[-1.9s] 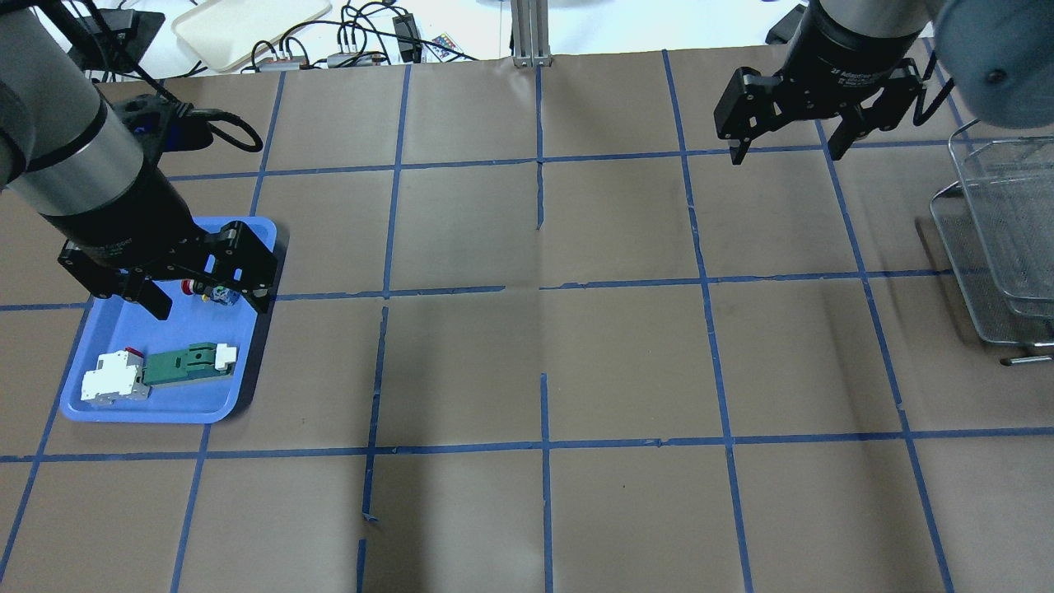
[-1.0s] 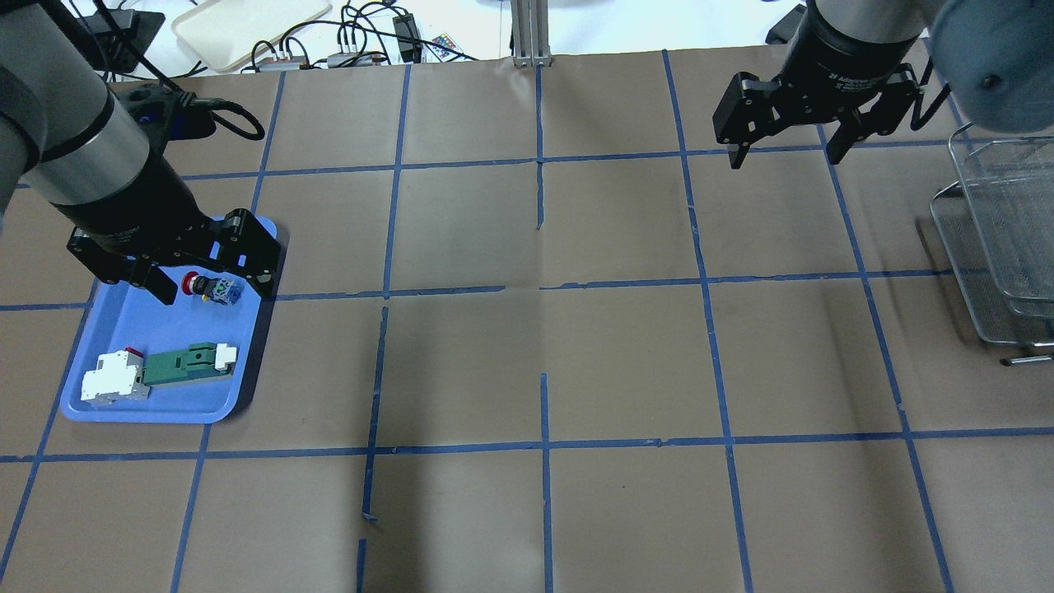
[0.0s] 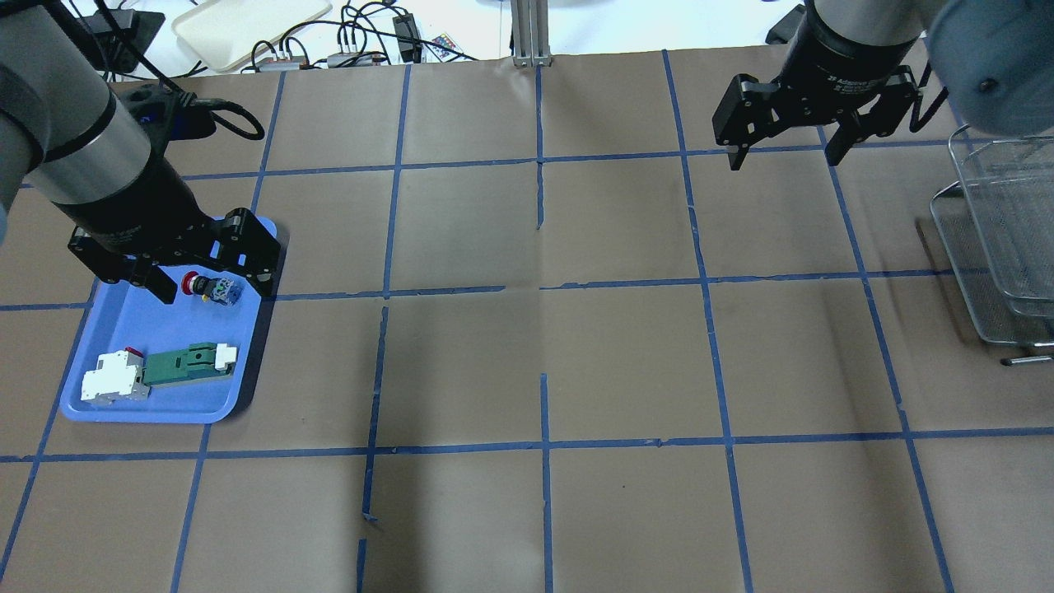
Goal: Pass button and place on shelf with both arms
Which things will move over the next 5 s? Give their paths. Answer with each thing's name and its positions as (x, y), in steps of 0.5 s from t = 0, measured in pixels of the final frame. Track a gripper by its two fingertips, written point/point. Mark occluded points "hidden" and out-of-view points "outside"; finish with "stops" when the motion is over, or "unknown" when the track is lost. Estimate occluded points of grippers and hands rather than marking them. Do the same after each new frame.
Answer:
robot's left gripper: (178, 295)/(266, 289) (115, 261)/(202, 243) (44, 255)/(115, 210) (51, 269)/(97, 214) (81, 275)/(115, 222) (117, 284)/(139, 231) (150, 296)/(167, 244) (167, 302)/(183, 251) (179, 309)/(194, 259) (188, 316)/(203, 266) (194, 312)/(206, 274)

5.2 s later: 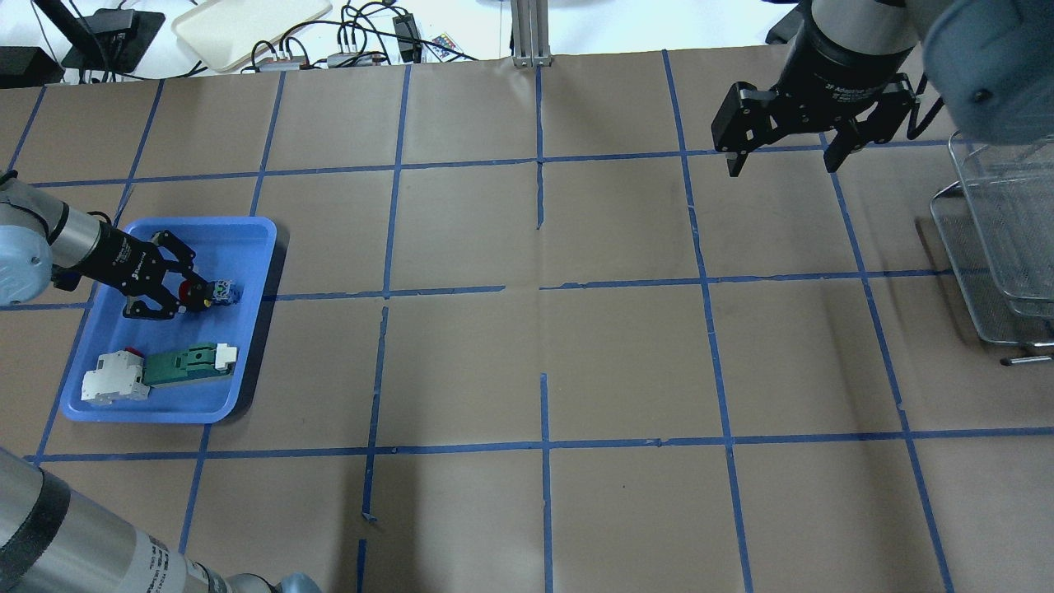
red push button: (209, 293) (199, 287) (253, 233) (336, 185) (456, 176) (533, 176) (581, 175) (610, 174) stops
robot's left gripper: (200, 309)/(207, 286) (194, 305)/(201, 284) (204, 256)/(212, 237) (345, 206)/(347, 196) (473, 202)/(473, 196) (535, 203)/(535, 197) (578, 204)/(577, 198) (604, 206)/(603, 200) (607, 202)/(605, 195) stops
robot's right gripper: (736, 169)/(826, 165) (737, 169)/(826, 165) (741, 165)/(832, 157) (724, 166)/(809, 149) (721, 181)/(787, 137) (702, 196)/(732, 127) (672, 187)/(673, 111) (645, 199)/(634, 125) (643, 214)/(633, 141) (640, 214)/(632, 141) (622, 210)/(615, 137)

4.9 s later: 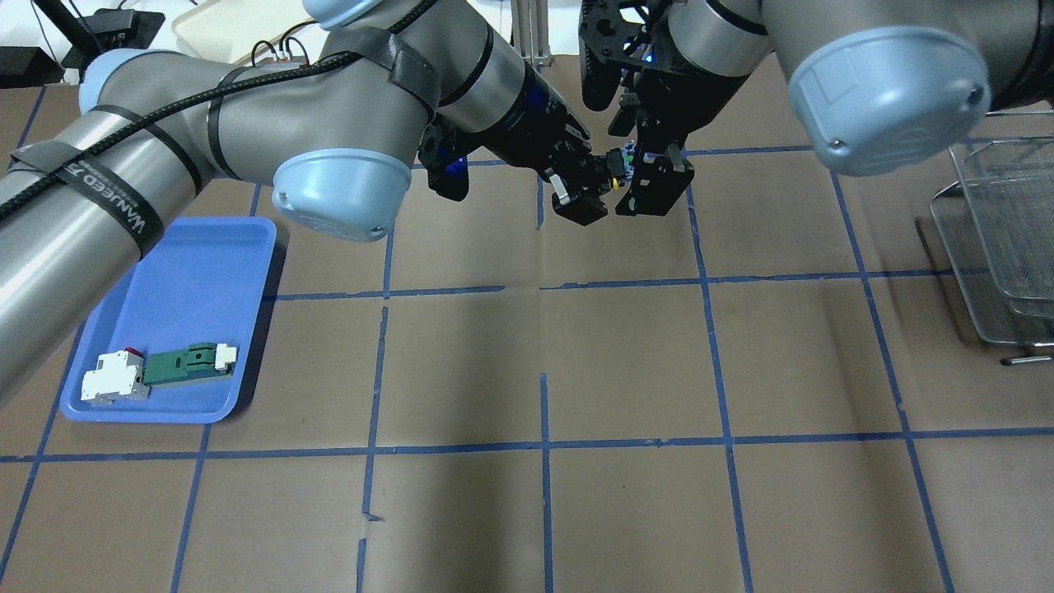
red push button: (609, 166) (610, 166) (611, 166) (611, 166) (611, 166) (666, 151) (755, 126) (890, 140) (1037, 171) (1045, 192) (1044, 197)
robot's left gripper: (606, 198)/(605, 191) (605, 196)/(604, 189) (605, 195)/(604, 189) (604, 194)/(602, 185) (602, 208)/(587, 158) (542, 191)/(532, 129) (390, 195)/(408, 128) (238, 212)/(302, 162) (127, 237)/(223, 216) (139, 268)/(232, 257) (171, 275)/(260, 264)
robot's right gripper: (624, 211)/(617, 138) (622, 209)/(615, 137) (620, 196)/(616, 160) (619, 193)/(616, 160) (619, 193)/(616, 160) (637, 186)/(632, 153) (751, 146)/(750, 112) (925, 153)/(922, 121) outside/(1051, 166) outside outside

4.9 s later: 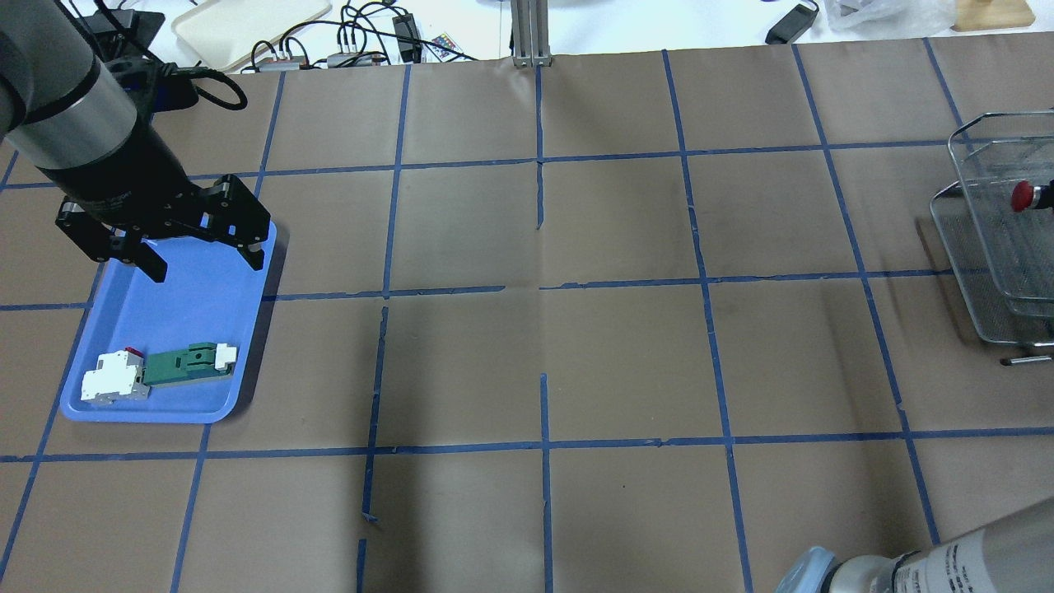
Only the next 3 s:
robot's left gripper: (169, 275)/(258, 264) (193, 276)/(282, 270) (194, 272)/(281, 272) stops
robot's right gripper: outside outside (1021, 198)/(1018, 135) (816, 170)/(847, 110) (740, 174)/(806, 135) (749, 172)/(832, 155) (772, 166)/(863, 154)

